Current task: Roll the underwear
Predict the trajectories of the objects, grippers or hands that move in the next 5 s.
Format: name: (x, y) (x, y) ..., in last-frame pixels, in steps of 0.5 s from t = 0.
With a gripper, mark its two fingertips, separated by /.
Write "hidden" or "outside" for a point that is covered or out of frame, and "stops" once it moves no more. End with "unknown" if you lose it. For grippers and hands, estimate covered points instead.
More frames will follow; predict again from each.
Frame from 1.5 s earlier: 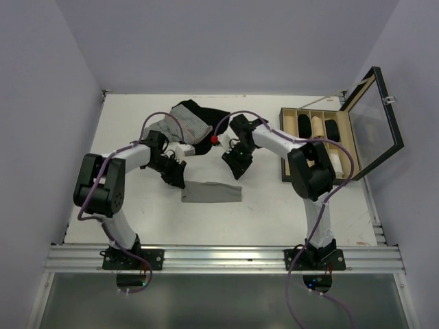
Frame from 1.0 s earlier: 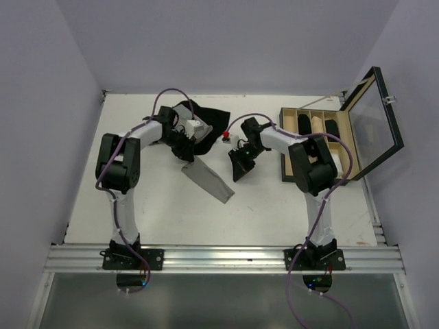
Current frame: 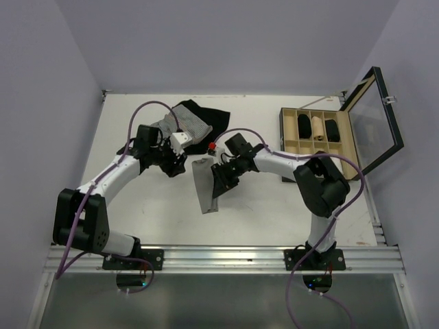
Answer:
robot's left gripper: (178, 160)/(185, 170) (178, 164)/(184, 174) (188, 180)/(190, 186) (183, 164)/(190, 178) (175, 147)/(188, 164) (171, 128)/(187, 146) (175, 139)/(187, 158) (178, 141)/(188, 157) (187, 180)/(188, 194) (200, 204)/(196, 215) (198, 216)/(194, 223)
robot's right gripper: (214, 197)/(216, 196) (215, 201)/(218, 200) (216, 194)/(217, 194) (205, 206)/(206, 206) (200, 203)/(202, 203) (202, 215)/(204, 215) (197, 184)/(199, 184) (200, 178)/(202, 178) (206, 185)/(208, 185) (203, 200)/(206, 200) (206, 210)/(208, 210)

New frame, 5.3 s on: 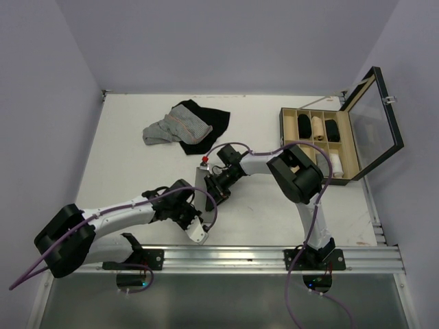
robot's left gripper: (198, 219)/(197, 219) (197, 227)/(197, 227) (198, 210)/(198, 210) (193, 208)/(193, 208) (193, 204)/(193, 205) (196, 186)/(196, 191) (197, 201)/(195, 209) (198, 210)/(196, 218) (202, 213)/(202, 213) (203, 213)/(203, 213) (200, 210)/(200, 210)
robot's right gripper: (206, 210)/(208, 210) (205, 207)/(208, 206) (203, 202)/(205, 201) (203, 202)/(205, 202) (204, 192)/(206, 191) (201, 188)/(203, 187) (200, 189)/(202, 188) (200, 189)/(202, 188) (203, 188)/(205, 187) (234, 162)/(237, 158) (224, 203)/(225, 192)

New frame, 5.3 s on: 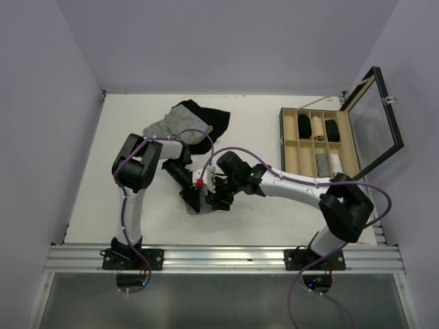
plain grey underwear: (198, 197) (198, 197) (196, 197) (190, 202) (187, 202) (187, 202) (188, 200) (189, 197) stops
robot's left gripper: (200, 210)/(200, 210) (200, 210)/(200, 210) (199, 210)/(199, 210) (188, 183)/(189, 187) (170, 191)/(172, 203) (183, 202)/(181, 215) (186, 212)/(186, 212) (190, 211)/(190, 211) (189, 207)/(189, 207) stops
robot's right gripper: (212, 209)/(212, 197) (203, 216)/(202, 199) (201, 211)/(201, 210) (195, 215)/(195, 215) (192, 215)/(192, 215) (191, 214)/(191, 214) (191, 212)/(191, 212) (206, 187)/(209, 185) (221, 169)/(226, 160) (200, 209)/(198, 193) (194, 210)/(192, 193)

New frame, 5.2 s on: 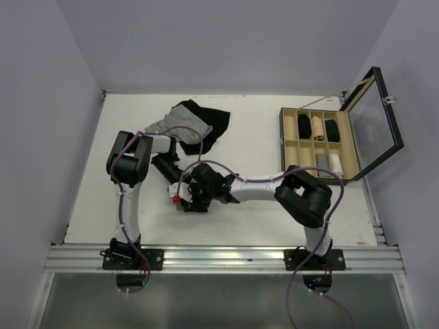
robot's left gripper: (188, 206)/(188, 206) (184, 194)/(183, 197) (161, 178)/(163, 189) (179, 196)/(178, 211) (188, 203)/(187, 205) (188, 206)/(188, 206) (188, 201)/(188, 201) (188, 200)/(188, 200) (187, 200)/(187, 200) (166, 169)/(167, 176) (171, 190)/(171, 206)
robot's right gripper: (191, 210)/(190, 198) (191, 206)/(190, 206) (191, 207)/(191, 207) (191, 207)/(191, 207) (192, 207)/(192, 207) (204, 190)/(206, 189) (215, 176)/(218, 169) (196, 203)/(195, 189) (194, 200)/(194, 198) (191, 199)/(191, 198) (190, 204)/(190, 204)

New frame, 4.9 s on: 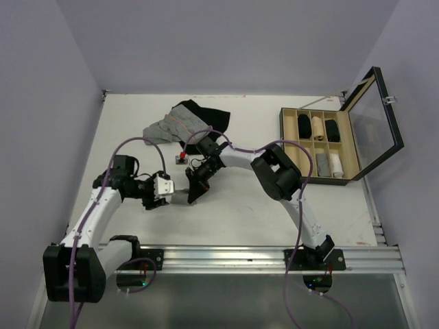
plain grey underwear: (182, 197) (185, 200) (186, 201) (191, 199) (195, 197) (195, 197) hidden hidden hidden (192, 203) (193, 205)
robot's left gripper: (168, 187)/(169, 203) (182, 193)/(180, 208) (184, 204)/(183, 213) (188, 205)/(188, 205) (194, 200)/(194, 200) (195, 201)/(195, 201) (194, 204)/(194, 204) (193, 205)/(193, 205) (193, 206)/(193, 206) (191, 207)/(191, 207) (189, 202)/(189, 203)
robot's right gripper: (190, 203)/(190, 202) (192, 207)/(192, 207) (192, 206)/(192, 206) (206, 191)/(207, 189) (229, 165)/(231, 158) (207, 207)/(206, 194) (198, 213)/(196, 201) (197, 212)/(195, 200) (198, 208)/(197, 195) (195, 210)/(194, 199) (195, 208)/(195, 207)

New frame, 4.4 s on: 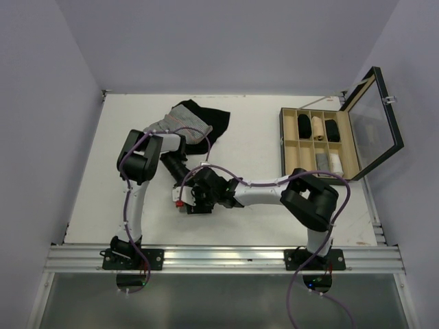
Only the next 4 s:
plain grey underwear: (192, 203) (191, 206) (212, 198) (274, 128) hidden hidden hidden hidden hidden
robot's left gripper: (192, 207)/(192, 207) (189, 204)/(189, 205) (168, 148)/(172, 164) (158, 124)/(174, 141) (153, 126)/(172, 137) (153, 132)/(172, 143) (153, 134)/(172, 145) (154, 135)/(172, 146) (153, 142)/(171, 153)
robot's right gripper: (196, 210)/(194, 198) (195, 208)/(195, 207) (217, 199)/(218, 198) (290, 125)/(292, 125) (304, 121)/(306, 121) (293, 128)/(294, 128) (287, 133)/(290, 133) (285, 130)/(296, 130) (275, 118)/(296, 112)

